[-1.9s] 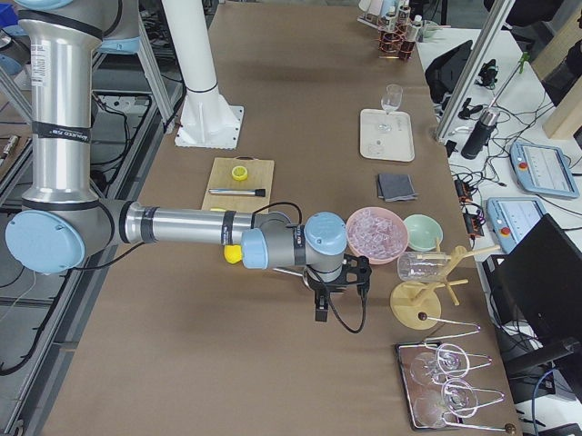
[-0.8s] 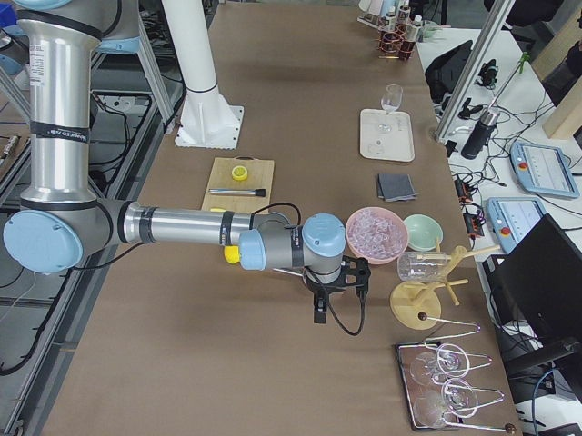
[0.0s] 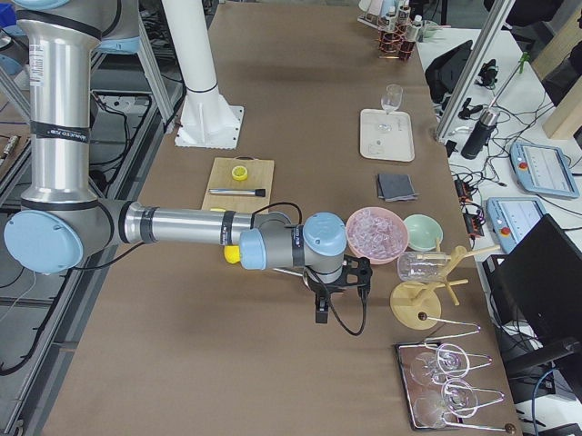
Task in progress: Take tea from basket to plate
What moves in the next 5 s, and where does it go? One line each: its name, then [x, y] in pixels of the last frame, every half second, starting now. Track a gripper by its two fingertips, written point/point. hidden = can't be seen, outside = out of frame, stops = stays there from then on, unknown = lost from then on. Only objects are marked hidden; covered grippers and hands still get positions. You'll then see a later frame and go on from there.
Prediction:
robot's left gripper: outside/[313, 0] outside outside outside outside outside outside outside outside outside outside
robot's right gripper: [324, 285]/[322, 317] [327, 283]/[326, 315] [331, 258]/[332, 290] [337, 201]/[342, 230] [337, 152]/[352, 174] [330, 145]/[350, 161] [326, 150]/[350, 160] [318, 142]/[342, 147] [318, 119]/[343, 121] [318, 115]/[343, 116] [319, 113]/[344, 114]

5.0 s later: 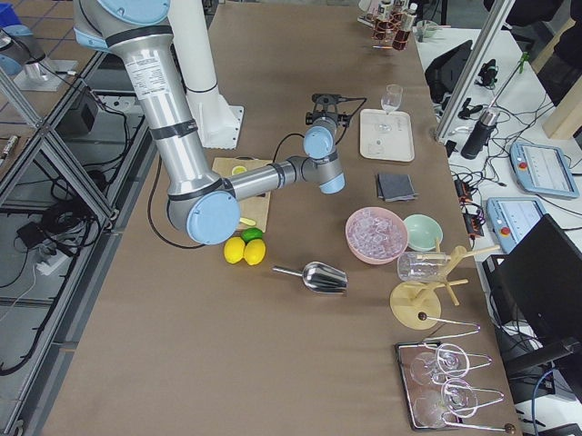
tea bottle with white cap: [405, 28] [370, 54] [336, 79] [315, 101] [312, 115] [312, 120] hidden hidden hidden hidden hidden
copper wire bottle basket: [391, 26] [356, 50] [321, 74] [301, 95] [298, 107] [300, 111] [303, 114] stops
robot's left gripper: outside outside [340, 13]/[345, 10] [314, 39]/[319, 37] [316, 51]/[321, 48] [318, 57]/[323, 54] stops
robot's right gripper: [319, 113]/[344, 115] [321, 110]/[346, 112] [320, 111]/[345, 115] [318, 113]/[342, 118] [317, 114]/[342, 118] [316, 115]/[341, 119] [310, 113]/[335, 117] [304, 108]/[327, 112] [305, 100]/[328, 105] [310, 99]/[332, 103] [310, 99]/[332, 104]

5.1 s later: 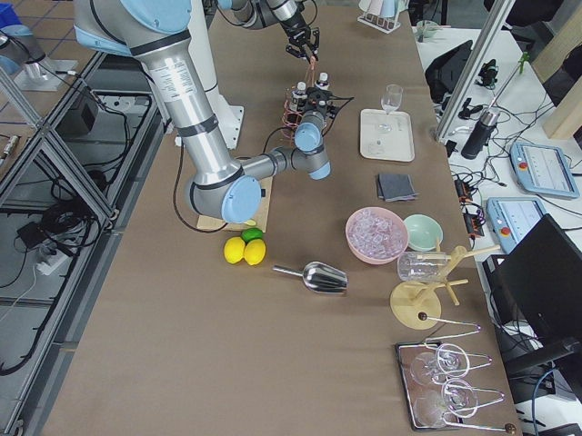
tea bottle with white cap: hidden hidden hidden hidden hidden hidden hidden [391, 108] [390, 119] [389, 129] [386, 131]
copper wire bottle basket: [306, 114] [306, 114] [306, 114] [306, 114] [307, 114] [307, 113] [314, 106] [325, 95] [344, 74] [363, 53] [370, 41]
robot's left gripper: [322, 58]/[327, 55] [322, 59]/[327, 56] [321, 59]/[327, 56] [321, 59]/[327, 56] [321, 59]/[327, 56] [321, 60]/[327, 57] [327, 52]/[332, 48] [332, 37]/[338, 34] [348, 17]/[353, 14] outside outside
robot's right gripper: [309, 99]/[331, 104] [310, 99]/[328, 103] [313, 100]/[323, 102] [316, 98]/[324, 100] [322, 84]/[330, 86] [333, 59]/[342, 62] [369, 63]/[378, 66] [405, 81]/[413, 85] [403, 91]/[410, 95] [395, 103]/[402, 107] [392, 105]/[399, 109]

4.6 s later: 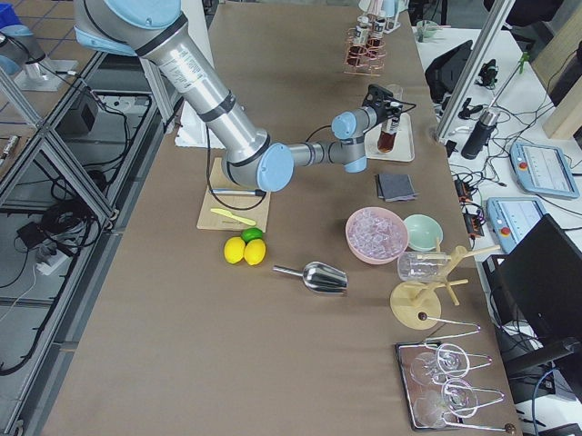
copper wire bottle basket: [366, 50] [370, 40] [374, 33] stops
robot's right gripper: [394, 104]/[401, 108] [392, 105]/[399, 109] [389, 105]/[395, 108] [387, 104]/[395, 108] [384, 96]/[402, 106] [395, 88]/[417, 98] [384, 110]/[403, 125] [346, 135]/[354, 157] [320, 171]/[317, 196] [307, 222]/[302, 248] [299, 259]/[297, 288]

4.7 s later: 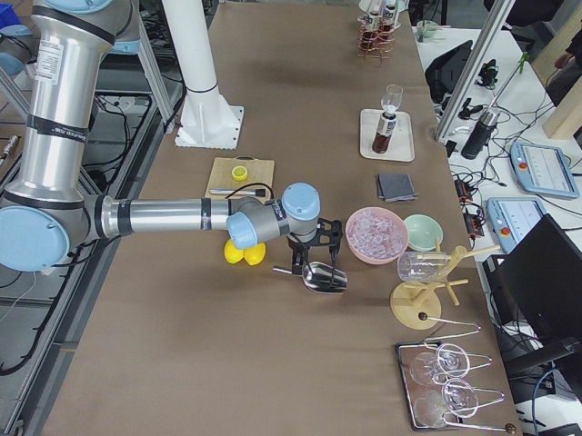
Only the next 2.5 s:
robot's right gripper: [303, 240]/[299, 268] [298, 268]/[296, 298] [296, 277]/[294, 308] [295, 280]/[293, 312] stops

